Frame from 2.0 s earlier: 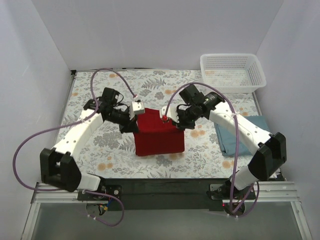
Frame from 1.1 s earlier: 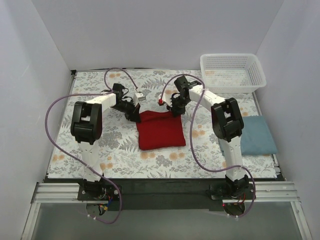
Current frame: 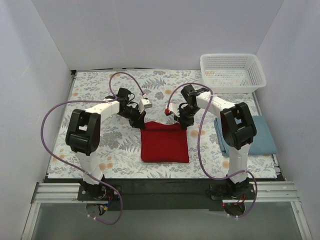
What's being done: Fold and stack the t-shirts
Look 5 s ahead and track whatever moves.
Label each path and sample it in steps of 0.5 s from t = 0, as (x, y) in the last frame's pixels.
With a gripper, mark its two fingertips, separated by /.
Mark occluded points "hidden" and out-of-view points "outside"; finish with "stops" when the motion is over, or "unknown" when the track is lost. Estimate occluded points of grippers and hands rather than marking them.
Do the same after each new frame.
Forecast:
red t-shirt: (165, 143) (163, 148) (159, 155) stops
robot's left gripper: (145, 128)/(145, 128) (143, 134)/(143, 135) (146, 128)/(147, 135) (161, 134)/(161, 140) (161, 140)/(161, 141) (161, 139)/(161, 140) (162, 134)/(162, 135) (162, 131)/(162, 133) (144, 119)/(146, 128) (142, 126)/(145, 131) (141, 132)/(143, 136)
robot's right gripper: (182, 128)/(182, 128) (181, 135)/(181, 135) (176, 121)/(177, 120) (166, 126)/(166, 126) (164, 132)/(164, 132) (162, 141)/(162, 141) (161, 143)/(161, 143) (162, 143)/(162, 143) (168, 128)/(170, 123) (182, 134)/(183, 130) (182, 138)/(183, 136)

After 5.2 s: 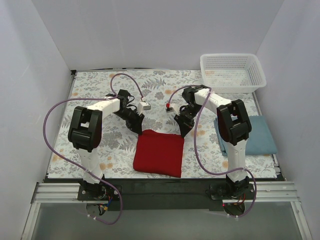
red t-shirt: (159, 154) (164, 143) (164, 136) stops
robot's left gripper: (142, 133)/(142, 134) (143, 126)/(143, 126) (139, 115)/(143, 118) (158, 143)/(164, 143) (150, 149)/(155, 142) (145, 129)/(151, 127) (148, 123)/(154, 117) (144, 107)/(154, 112) (174, 148)/(175, 161) (187, 151)/(187, 155) (189, 142)/(189, 144)
robot's right gripper: (182, 137)/(182, 137) (187, 124)/(187, 124) (181, 117)/(187, 109) (169, 141)/(173, 138) (173, 153)/(178, 157) (173, 133)/(178, 132) (170, 123)/(175, 124) (181, 123)/(188, 121) (195, 124)/(206, 126) (195, 126)/(205, 130) (186, 134)/(195, 141)

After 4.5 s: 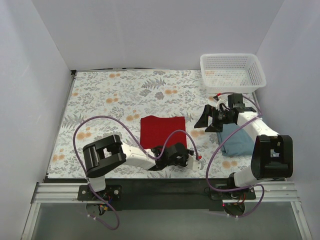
red t-shirt: (163, 136) (163, 136) (164, 136) (165, 136) (178, 137) (204, 140) (224, 132) (230, 129) (235, 129) (239, 130) (240, 134)
robot's left gripper: (187, 151)/(187, 155) (189, 142)/(189, 144) (188, 145)/(188, 146) (186, 145)/(187, 147) (168, 128)/(173, 143) (155, 127)/(160, 143) (152, 129)/(157, 146) (150, 130)/(156, 147) stops
robot's right gripper: (195, 126)/(205, 130) (186, 134)/(195, 141) (177, 135)/(181, 140) (176, 137)/(176, 137) (191, 132)/(191, 132) (216, 134)/(216, 134) (233, 125)/(233, 125) (238, 123)/(238, 123) (245, 124)/(245, 124) (251, 125)/(251, 125) (255, 131)/(255, 131)

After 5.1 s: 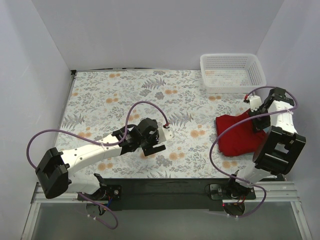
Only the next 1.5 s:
robot's left gripper: (148, 131)/(154, 148) (148, 132)/(154, 148) (138, 125)/(148, 139) (106, 114)/(120, 115)
robot's right gripper: (255, 131)/(255, 131) (257, 131)/(258, 130) (258, 122)/(274, 115) (202, 112)/(212, 102)

